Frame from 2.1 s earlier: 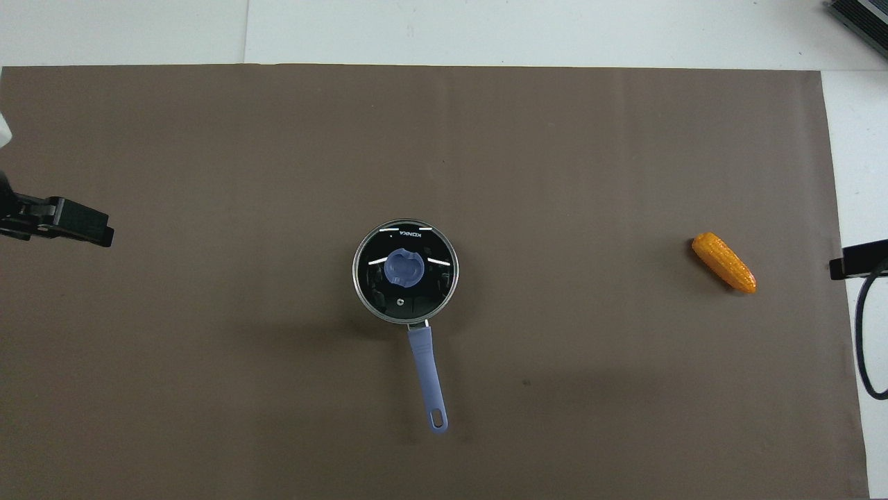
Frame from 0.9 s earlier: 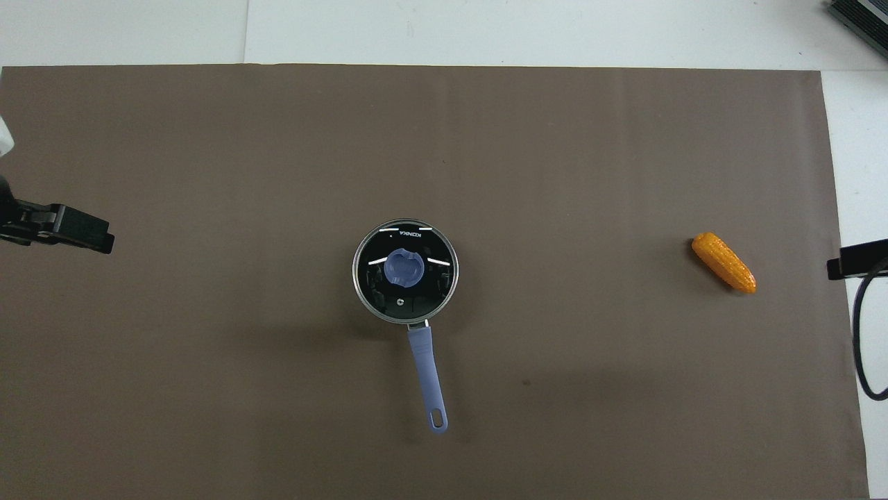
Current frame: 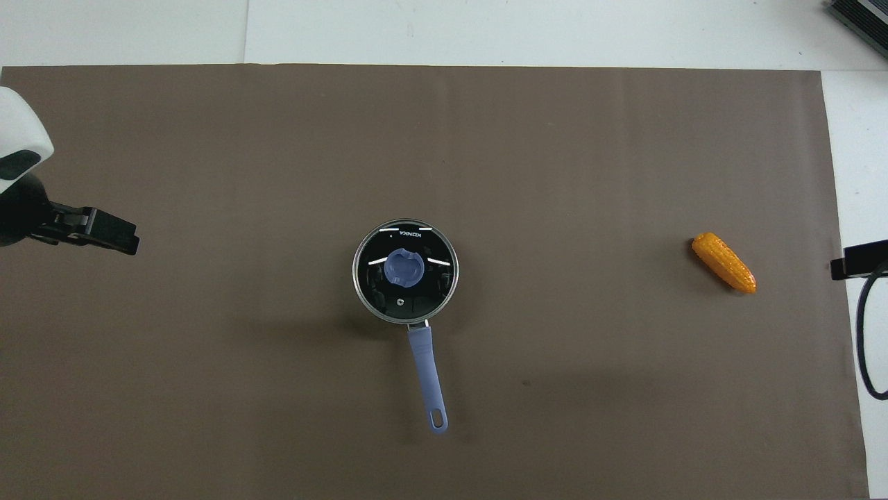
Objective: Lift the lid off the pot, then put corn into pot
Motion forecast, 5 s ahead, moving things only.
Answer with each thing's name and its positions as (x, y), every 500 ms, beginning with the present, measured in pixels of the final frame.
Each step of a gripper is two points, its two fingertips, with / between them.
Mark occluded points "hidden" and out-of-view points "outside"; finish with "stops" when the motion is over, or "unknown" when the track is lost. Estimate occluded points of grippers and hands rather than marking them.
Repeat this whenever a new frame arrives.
glass lid with blue knob: (405, 271) (405, 271) (405, 271) (405, 271) (405, 271) (405, 271) (405, 271) (399, 261) (387, 251) (235, 214) (159, 240)
yellow corn cob: (724, 262) (724, 262) (724, 262) (724, 262) (724, 262) (724, 262) (724, 262) (724, 262) (724, 262) (731, 248) (693, 229)
left gripper: (135, 229)/(135, 251) (235, 219)/(231, 243) (273, 215)/(269, 239) (393, 222)/(384, 255) (413, 249)/(402, 285) (410, 251)/(398, 285) (409, 254)/(400, 281) (400, 245)/(391, 272) (388, 234)/(378, 260) (227, 197)/(217, 222) (145, 225)/(138, 250)
right gripper: outside outside outside outside outside outside (726, 271)/(758, 244) (714, 275)/(744, 250) (717, 271)/(737, 255) (723, 255)/(745, 243) (690, 233)/(714, 225)

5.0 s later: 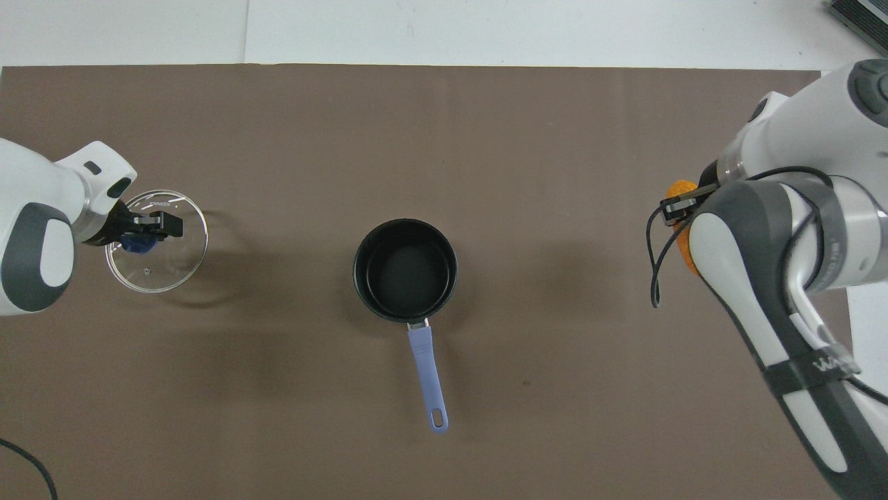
glass lid with blue knob: (155, 242) (144, 267) (144, 276) stops
yellow corn cob: (691, 228) (605, 232) (495, 254) (425, 267) (407, 272) (408, 272) (409, 271) hidden (411, 271) stops
left gripper: (142, 226)/(135, 251) (129, 254)/(122, 278) (131, 262)/(124, 287) (138, 249)/(131, 274) (149, 209)/(143, 236) (121, 197)/(114, 225) (106, 208)/(103, 235) (101, 217)/(102, 242) (94, 218)/(96, 243) (86, 217)/(89, 243) (86, 217)/(89, 243)
right gripper: (688, 232)/(712, 224) (600, 236)/(625, 232) (486, 254)/(511, 254) (414, 267)/(439, 268) (395, 272)/(419, 274) (397, 272)/(421, 273) (393, 271)/(427, 272) (416, 263)/(453, 265) (540, 244)/(580, 245) (732, 222)/(774, 222) outside

